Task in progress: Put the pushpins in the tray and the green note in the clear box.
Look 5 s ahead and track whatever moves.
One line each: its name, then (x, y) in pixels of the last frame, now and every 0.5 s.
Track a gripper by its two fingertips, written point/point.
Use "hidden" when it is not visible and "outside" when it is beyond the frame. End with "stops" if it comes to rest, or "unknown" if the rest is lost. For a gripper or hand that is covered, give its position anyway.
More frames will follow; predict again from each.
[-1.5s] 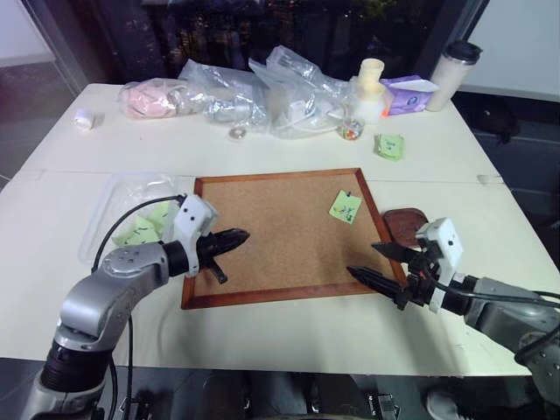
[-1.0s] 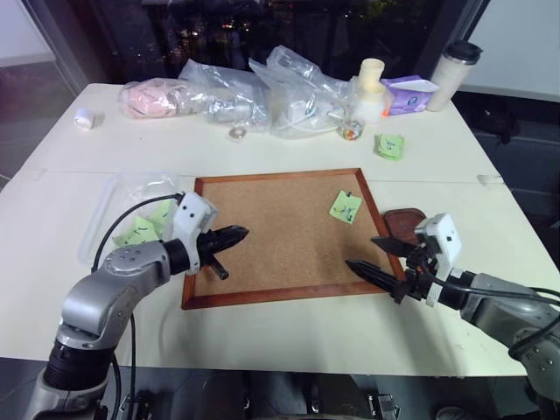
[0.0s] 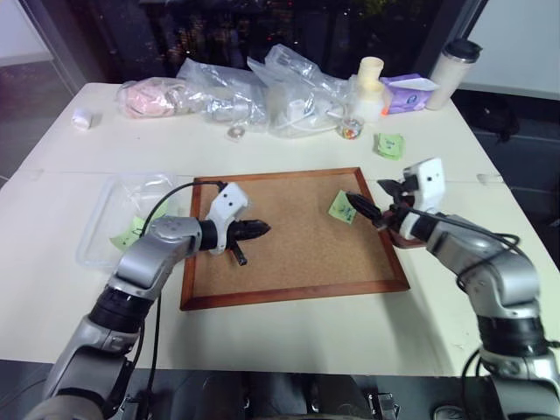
black pushpin: (348, 194) (348, 194) (347, 193) (347, 191) (362, 170) (403, 209) (396, 221) hidden hidden hidden (424, 234)
left gripper: (271, 228)/(268, 225) (270, 231)/(267, 228) (269, 235)/(266, 231) (269, 237)/(266, 234) stops
right gripper: (346, 194)/(377, 181) (345, 194)/(367, 184) (344, 193)/(357, 187) (344, 191)/(348, 188) (360, 168)/(364, 165) (401, 208)/(405, 207) (392, 220)/(396, 218) (383, 220)/(411, 217) (382, 222)/(419, 216) (354, 215)/(381, 203) (338, 218)/(355, 209)

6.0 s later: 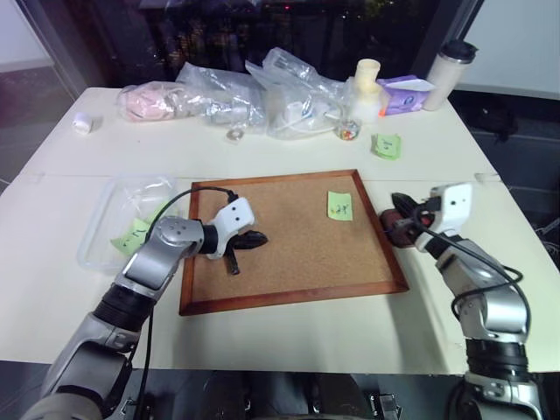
green pushpin: (393, 196) (400, 217) hidden hidden hidden hidden hidden hidden hidden hidden hidden
left gripper: (269, 241)/(266, 237) (269, 241)/(266, 237) (269, 241)/(266, 237) (269, 241)/(266, 237) (268, 242)/(265, 238) (267, 242)/(264, 239) (268, 242)/(265, 238) (270, 241)/(266, 237) (270, 241)/(267, 237) (269, 241)/(266, 238) (276, 229)/(272, 226)
right gripper: (391, 195)/(395, 193) (395, 217)/(405, 214) (373, 216)/(411, 212) (341, 203)/(370, 192) (332, 207)/(349, 201) (323, 211)/(327, 209) (323, 215)/(335, 208) (322, 220)/(344, 207) (321, 217)/(341, 205) (323, 213)/(333, 207) (328, 205)/(332, 203)

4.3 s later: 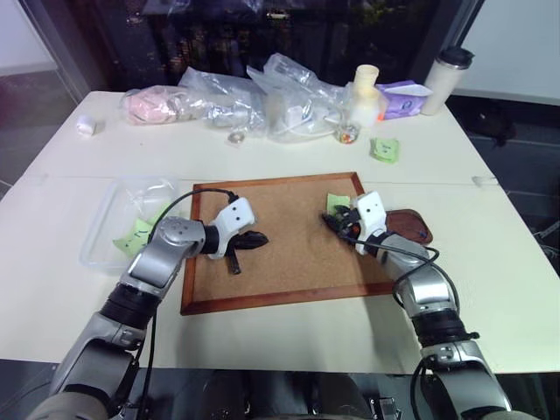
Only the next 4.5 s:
green paper note: (338, 207) (338, 208) (344, 196) (350, 183) (351, 178) (344, 184) (332, 190) (315, 193) (299, 188) (283, 171)
gold pushpin: (333, 213) hidden hidden hidden hidden hidden hidden hidden hidden (405, 231)
left gripper: (269, 241)/(266, 238) (269, 241)/(265, 238) (286, 211)/(283, 207) (304, 180)/(301, 177) (324, 164)/(321, 161) (339, 169)/(336, 166) (344, 176)/(342, 173) (333, 183)/(330, 180) (318, 177)/(315, 175) (300, 157)/(298, 156)
right gripper: (320, 214)/(334, 207) (326, 210)/(330, 208) (331, 198)/(335, 195) (336, 185)/(340, 182) (337, 179)/(341, 176) (330, 184)/(333, 181) (337, 174)/(341, 171) (414, 192)/(418, 189) (389, 233)/(394, 230) (403, 202)/(434, 201)

